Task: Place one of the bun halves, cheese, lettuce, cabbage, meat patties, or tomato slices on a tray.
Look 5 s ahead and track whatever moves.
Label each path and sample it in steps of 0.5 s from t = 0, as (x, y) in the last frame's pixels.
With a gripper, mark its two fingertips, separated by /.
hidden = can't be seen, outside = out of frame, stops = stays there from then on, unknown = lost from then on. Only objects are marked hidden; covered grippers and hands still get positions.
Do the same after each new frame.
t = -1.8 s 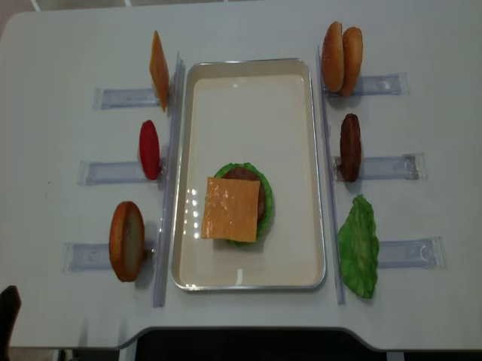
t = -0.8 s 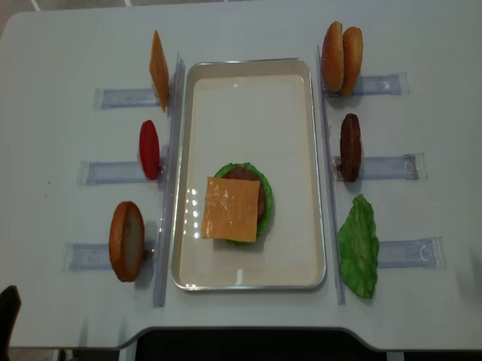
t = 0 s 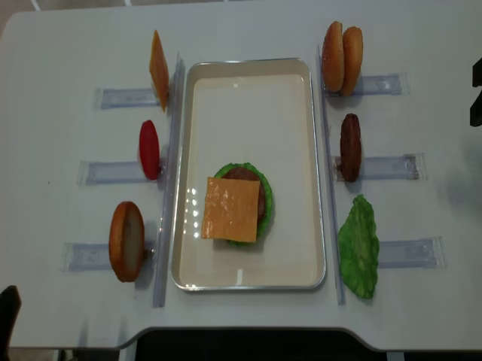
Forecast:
right black gripper: (471, 125)/(480, 133) (463, 91)/(480, 99) (459, 44)/(480, 51) (439, 38)/(470, 45) (418, 34)/(456, 42) (351, 38)/(390, 44) (309, 35)/(348, 40) (305, 29)/(344, 33) (317, 23)/(355, 27) (319, 30)/(356, 34) (315, 43)/(350, 46)

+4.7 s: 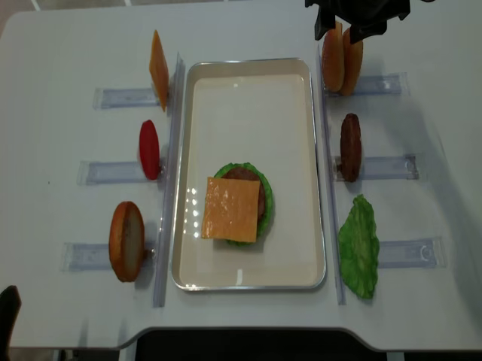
sesame top bun half: (333, 57) (333, 57) (333, 57) (333, 57) (333, 57) (333, 57) (333, 57) (333, 55) (331, 45) (330, 34) (291, 71)
right black gripper: (316, 39)/(352, 43) (314, 46)/(349, 49) (313, 53)/(347, 54) (314, 53)/(347, 54) (315, 54)/(347, 55) (318, 55)/(347, 55) (325, 57)/(346, 54) (324, 55)/(346, 52) (323, 42)/(346, 40) (322, 30)/(346, 28) (284, 69)/(309, 69)

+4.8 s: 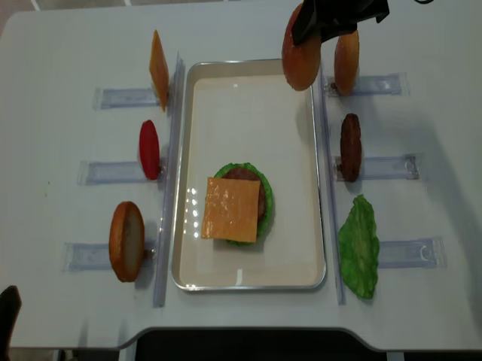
sesame top bun half: (301, 47) (274, 108) (236, 150) (218, 171) (219, 182) (222, 188) (224, 190) (226, 192) (231, 193) (235, 194) (237, 195)
right black gripper: (294, 44)/(319, 43) (269, 107)/(294, 107) (232, 152)/(255, 150) (215, 173)/(237, 171) (215, 182)/(237, 179) (218, 187)/(240, 184) (220, 189)/(242, 186) (222, 189)/(244, 186) (225, 185)/(248, 183) (228, 181)/(253, 180) (241, 149)/(268, 152)

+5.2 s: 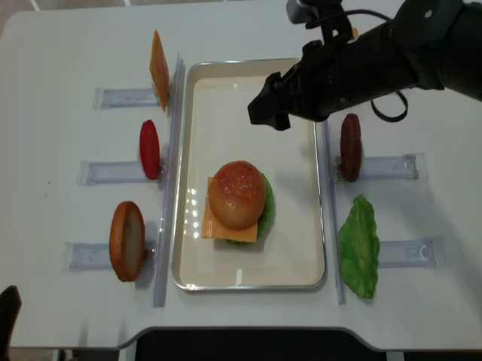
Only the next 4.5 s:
right black gripper: (252, 123)/(279, 129) (347, 59)/(376, 68) (435, 72)/(454, 78) (470, 83)/(480, 89) outside outside outside outside outside outside

